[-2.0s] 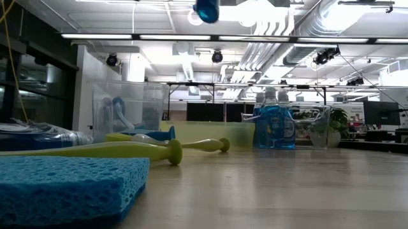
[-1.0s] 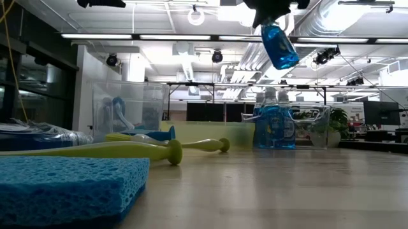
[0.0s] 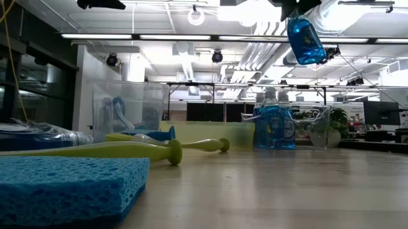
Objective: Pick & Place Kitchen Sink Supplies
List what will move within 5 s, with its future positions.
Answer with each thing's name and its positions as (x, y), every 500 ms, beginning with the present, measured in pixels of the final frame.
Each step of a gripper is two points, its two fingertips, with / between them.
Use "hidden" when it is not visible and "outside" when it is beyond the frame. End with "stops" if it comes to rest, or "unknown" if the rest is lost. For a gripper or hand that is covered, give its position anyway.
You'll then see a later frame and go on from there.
blue dish soap bottle: (304, 36) (240, 15) (214, 2) (201, 1) (191, 1) hidden (224, 11) (272, 40) (295, 69) (302, 90) (302, 104)
robot's right gripper: (282, 20)/(290, 19) outside outside outside outside outside outside (269, 10)/(275, 16) (282, 44)/(289, 45) (284, 69)/(292, 70) (288, 84)/(296, 85)

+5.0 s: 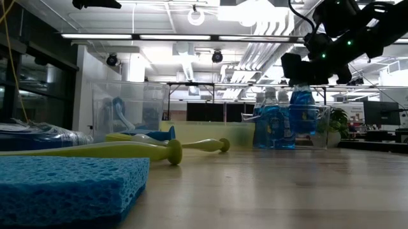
blue dish soap bottle: (302, 104) (300, 113) (296, 117) (294, 119) stops
robot's right gripper: (288, 84)/(296, 85) (285, 93)/(293, 94) (280, 99)/(287, 100) (278, 101)/(286, 102) (276, 103)/(287, 105) (280, 91)/(292, 94) (280, 54)/(291, 57) (278, 15)/(286, 21) outside (224, 22)/(224, 30) (207, 58)/(205, 61)

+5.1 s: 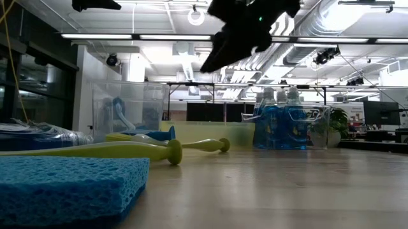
green dish brush: (167, 142) (167, 142) (167, 142) (170, 142) (178, 142) (186, 125) (186, 66) (201, 14) (205, 2) stops
blue sponge: (67, 190) (67, 190) (67, 190) (67, 190) (75, 191) stops
robot's left gripper: (123, 9)/outside (123, 8)/outside (123, 9)/outside (123, 9)/outside (121, 11)/outside (121, 11)/outside (121, 11)/outside (125, 14)/outside outside outside outside
robot's right gripper: (207, 70)/(202, 71) (211, 118)/(198, 114) (216, 140)/(203, 135) (218, 152)/(205, 147) (224, 156)/(219, 153) (228, 139)/(224, 137) (219, 84)/(217, 82) (197, 7)/(198, 12) outside stops

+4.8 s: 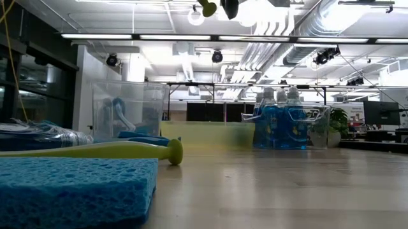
green dish brush: (205, 2) (204, 2) (202, 3) (200, 4) (191, 4) (171, 4) (149, 8) (136, 18) (127, 23) (130, 20) (139, 33)
robot's left gripper: outside outside outside outside outside outside outside outside (130, 5)/(132, 2) (132, 7)/(133, 4) (144, 15)/(145, 12)

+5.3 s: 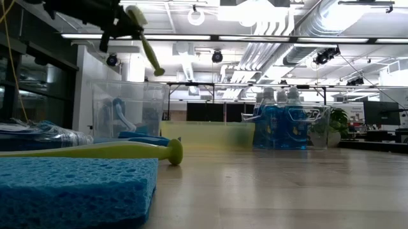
green dish brush: (144, 40) (131, 63) (126, 78) (126, 83) (127, 88) (129, 100) (131, 112) stops
robot's left gripper: (143, 34)/(144, 32) (127, 65)/(128, 63) (124, 77)/(126, 75) (127, 84)/(129, 82) (127, 87)/(130, 84) (126, 88)/(128, 86) (121, 92)/(130, 84) (126, 75)/(133, 66) (130, 39)/(132, 25) (124, 19)/(120, 1) (111, 34)/(107, 14)

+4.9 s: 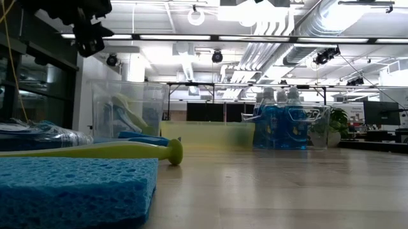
blue dish brush: (108, 139) (108, 139) (108, 139) (108, 139) (105, 138) (101, 138) (98, 122) (138, 70) (155, 19) (126, 2) hidden
robot's left gripper: (114, 32)/(110, 12) (88, 67)/(81, 50) (87, 105)/(77, 100) (87, 129)/(77, 131) (84, 136)/(76, 138) (70, 138)/(66, 138) (73, 117)/(69, 117) (113, 72)/(111, 70) (142, 23)/(141, 22) outside outside

